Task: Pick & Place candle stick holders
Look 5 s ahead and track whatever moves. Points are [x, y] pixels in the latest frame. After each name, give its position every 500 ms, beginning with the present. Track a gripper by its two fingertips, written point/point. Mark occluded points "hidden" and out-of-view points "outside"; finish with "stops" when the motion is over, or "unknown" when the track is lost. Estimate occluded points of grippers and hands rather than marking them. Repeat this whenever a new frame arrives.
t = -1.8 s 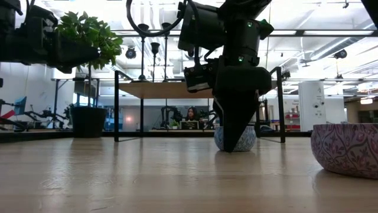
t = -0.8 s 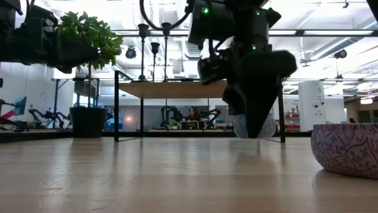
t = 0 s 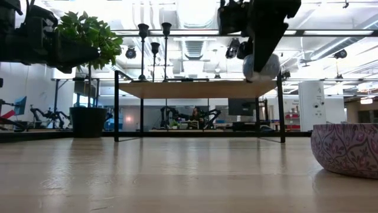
blue patterned bowl-shaped candle holder: [261, 67] [262, 56] [246, 48] [247, 59] [248, 70] [248, 80] stops
robot's right gripper: [256, 73]/[249, 84] [255, 60]/[253, 71] [238, 50]/[238, 59] [239, 69]/[241, 75] [241, 82]/[242, 86] [240, 82]/[242, 86] [243, 86]/[245, 91] [241, 87]/[243, 91] [241, 86]/[243, 92] [235, 77]/[237, 83] [242, 41]/[245, 54]

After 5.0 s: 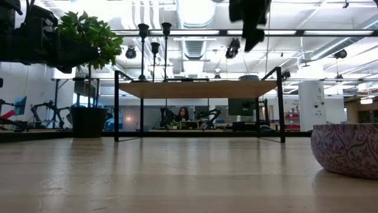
robot's right gripper: [242, 41]/[245, 54] outside/[259, 2] outside/[278, 9] [306, 7]/[275, 40] [334, 26]/[284, 60] [360, 62]/[298, 86] outside/[310, 118] outside/[329, 142] outside/[335, 167] outside/[330, 167] outside/[336, 166]

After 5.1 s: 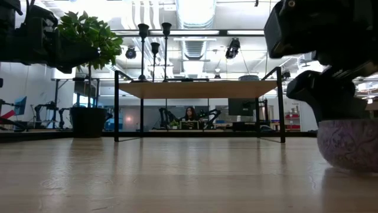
pink floral bowl-shaped candle holder: [364, 146] [362, 94] [340, 58] [294, 50] [248, 42] [228, 44] [231, 59] [230, 73] [230, 76] stops
robot's right gripper: outside/[337, 162] outside/[335, 123] [342, 47]/[308, 76] [241, 10]/[238, 32] [226, 33]/[227, 42] [225, 47]/[226, 55] [228, 61]/[229, 68] [226, 76]/[227, 81] [225, 80]/[226, 85] [226, 83]/[227, 88] [227, 84]/[228, 89]

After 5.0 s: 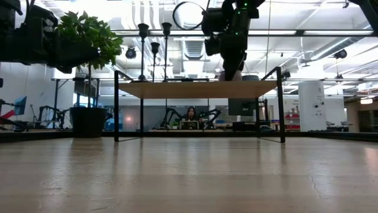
robot's right gripper: [227, 84]/[228, 89] [226, 83]/[227, 89] [222, 79]/[224, 86] [222, 69]/[225, 76] [223, 37]/[228, 48] outside outside outside/[243, 27] [286, 27]/[269, 52] [308, 45]/[285, 64] [317, 49]/[291, 64]

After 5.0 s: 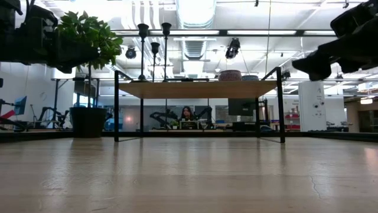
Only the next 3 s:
robot's right gripper: [317, 49]/[291, 64] [322, 55]/[295, 68] [324, 38]/[297, 54] stops

